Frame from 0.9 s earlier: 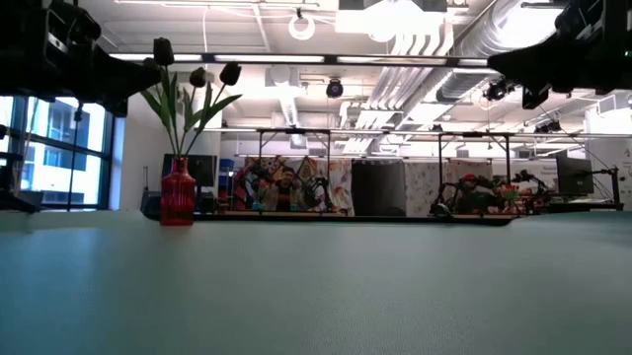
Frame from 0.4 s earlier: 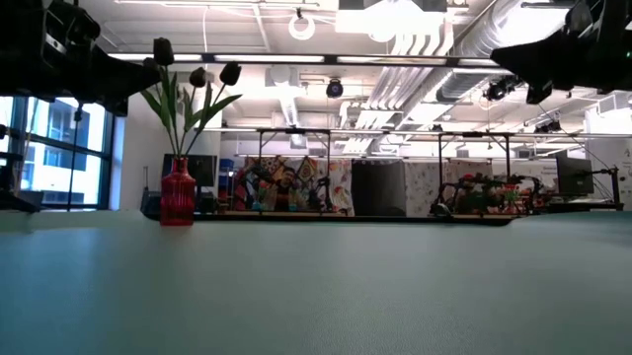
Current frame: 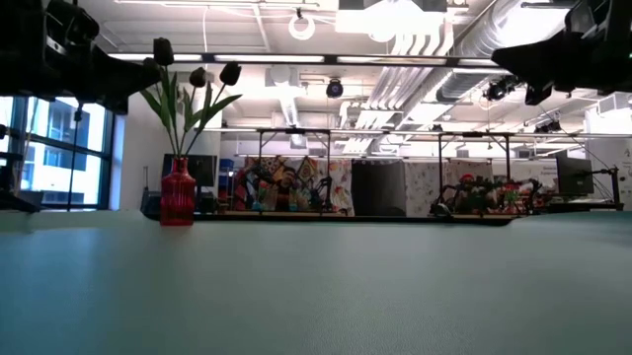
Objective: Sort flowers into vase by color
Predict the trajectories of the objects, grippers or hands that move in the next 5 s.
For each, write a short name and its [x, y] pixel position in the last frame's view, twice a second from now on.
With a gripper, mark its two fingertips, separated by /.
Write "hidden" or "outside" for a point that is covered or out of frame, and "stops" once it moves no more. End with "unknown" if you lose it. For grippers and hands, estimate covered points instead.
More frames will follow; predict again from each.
robot's right gripper: [490, 56]/[490, 56] [489, 72]/[489, 72] [487, 76]/[487, 76] [487, 95]/[487, 95] stops

